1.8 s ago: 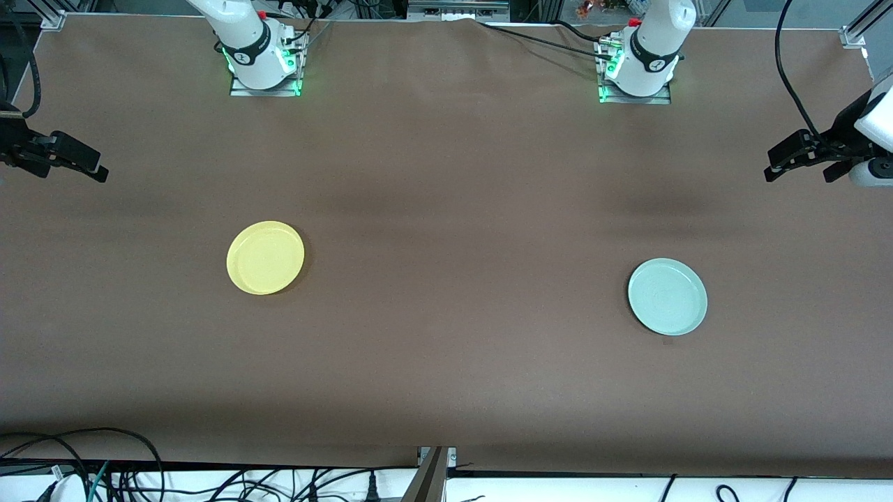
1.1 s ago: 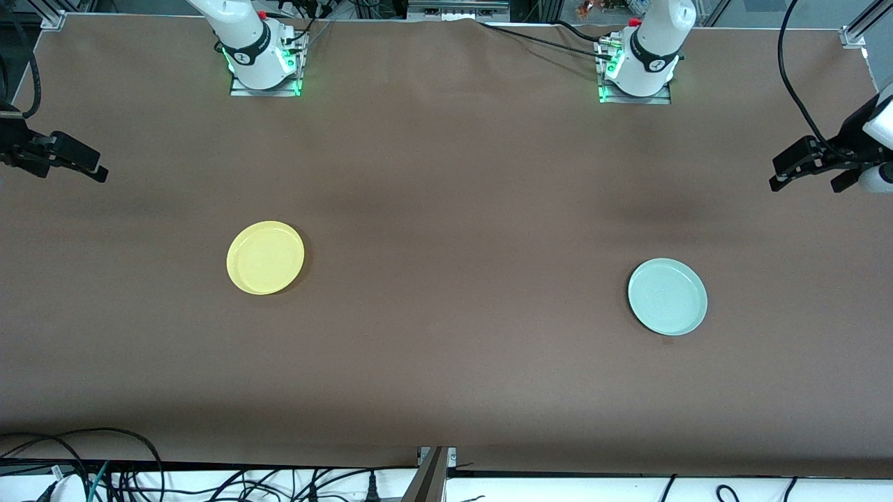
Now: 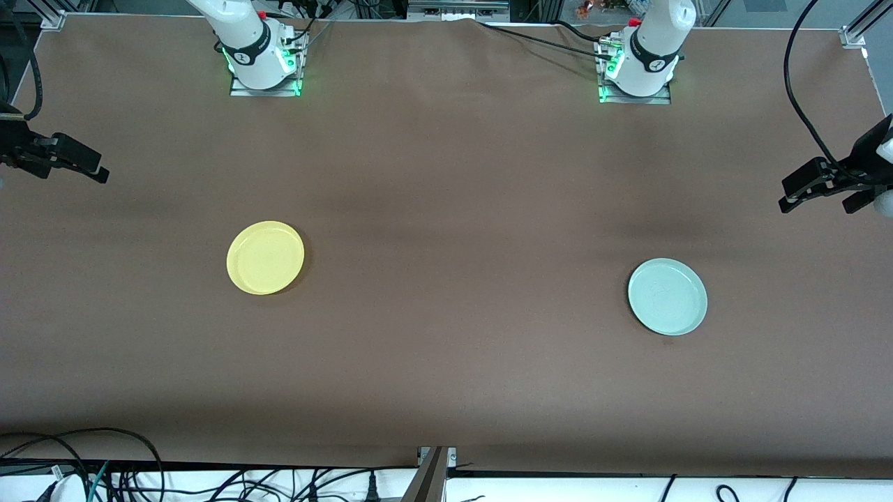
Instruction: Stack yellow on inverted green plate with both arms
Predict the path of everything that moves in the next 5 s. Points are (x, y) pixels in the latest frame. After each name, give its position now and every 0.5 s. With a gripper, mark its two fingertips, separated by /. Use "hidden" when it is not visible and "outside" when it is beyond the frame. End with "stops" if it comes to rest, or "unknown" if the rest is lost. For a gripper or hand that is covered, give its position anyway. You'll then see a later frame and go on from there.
robot's left gripper: (783, 207)/(842, 207) (784, 207)/(843, 207) (784, 207)/(843, 207) (786, 207)/(845, 207) (779, 201)/(838, 202) (767, 206)/(823, 206) (767, 204)/(822, 204) (765, 206)/(821, 206) (765, 207)/(820, 207) (734, 248)/(783, 247) (696, 284)/(738, 281)

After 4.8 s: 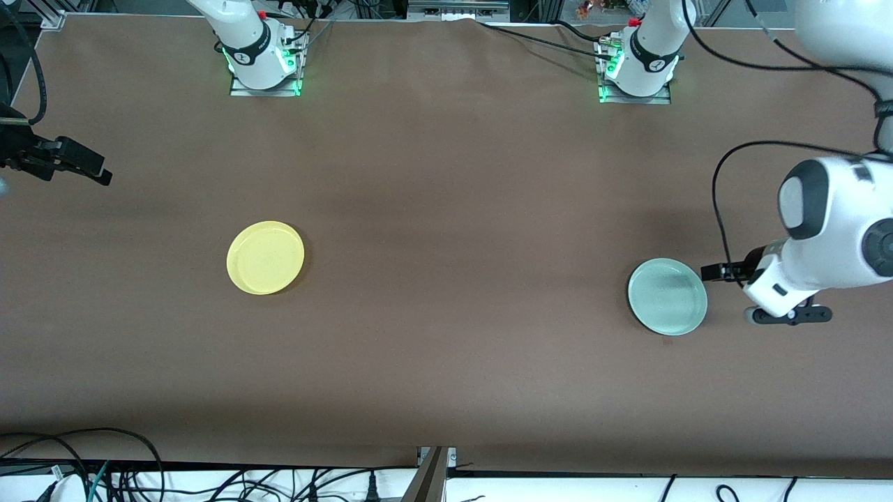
green plate: (667, 297) (667, 297) (667, 297) (665, 297) (662, 297) (653, 296) (625, 292) (565, 282) (530, 278) (498, 275) (483, 268)
robot's left gripper: (705, 276)/(749, 274) (686, 293)/(724, 288) (694, 298)/(731, 291) (692, 295)/(719, 290) (694, 293)/(697, 292) (694, 291)/(695, 291) (676, 289)/(678, 289) (608, 273)/(610, 273) (561, 269)/(563, 269) (515, 261)/(516, 260) (493, 253)/(494, 252)

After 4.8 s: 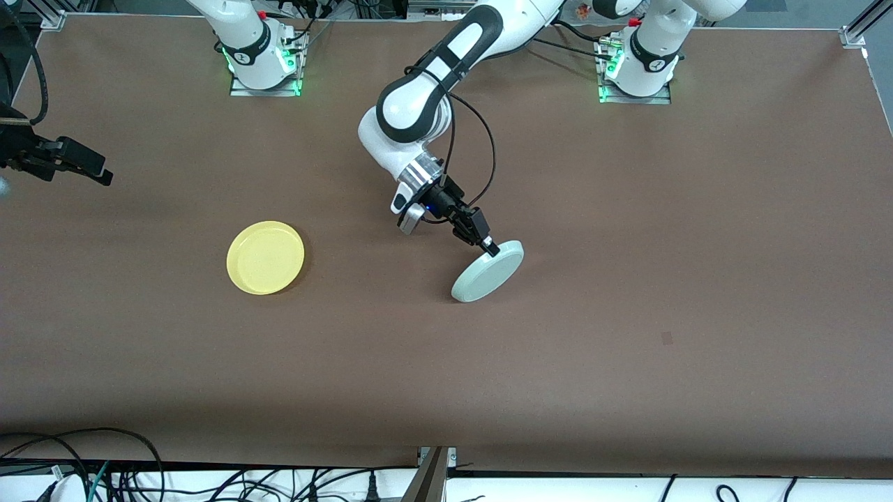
green plate: (487, 271) (476, 262) (460, 252) (450, 239) (440, 232) (430, 235) stops
robot's left gripper: (498, 254)/(498, 254) (481, 244)/(481, 243) (467, 233)/(467, 232) (457, 224)/(459, 221) (426, 199)/(440, 186) (389, 217)/(418, 213) (374, 220)/(409, 216) (373, 243)/(410, 233) (415, 269)/(453, 249) (522, 247)/(569, 230) (660, 207)/(717, 204)
robot's right gripper: (54, 176)/(108, 180) (55, 176)/(108, 180) (55, 176)/(108, 180) (55, 176)/(108, 180) (56, 176)/(109, 180) (56, 176)/(109, 180) (58, 178)/(110, 182) (81, 193)/(130, 198) (134, 225)/(176, 229) (188, 244)/(224, 246) (214, 253)/(240, 254)

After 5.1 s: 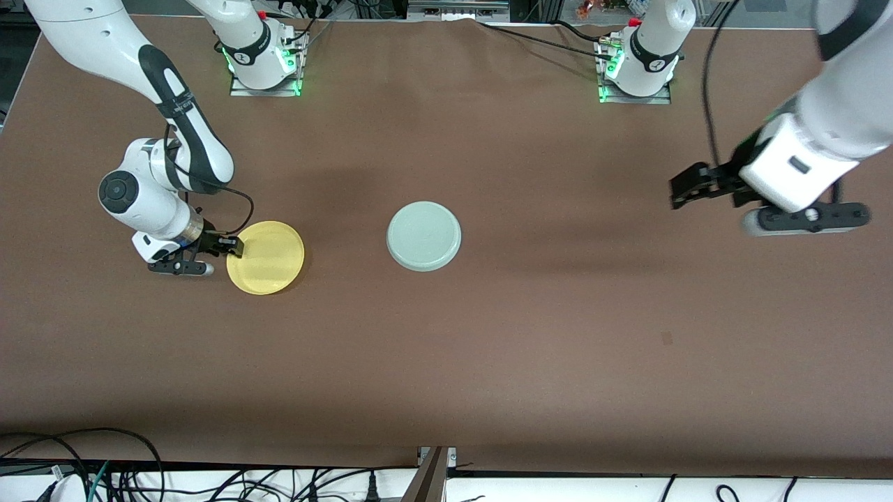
yellow plate: (265, 258) (266, 258) (309, 253) (367, 236) (420, 216) (423, 227) stops
robot's left gripper: (676, 202)/(732, 200) (744, 173)/(803, 176) (769, 163)/(827, 168) (762, 165)/(821, 172) (780, 183)/(838, 189) (778, 188)/(836, 194) (778, 188)/(836, 194) (785, 189)/(845, 194) stops
robot's right gripper: (217, 253)/(239, 255) (231, 256)/(233, 256) (262, 254)/(263, 254) (341, 229)/(342, 229) (381, 216)/(382, 216) (385, 227)/(386, 227) (381, 227)/(387, 227) (326, 240)/(361, 243) (192, 211)/(240, 209) (92, 182)/(149, 184) (68, 168)/(125, 173)

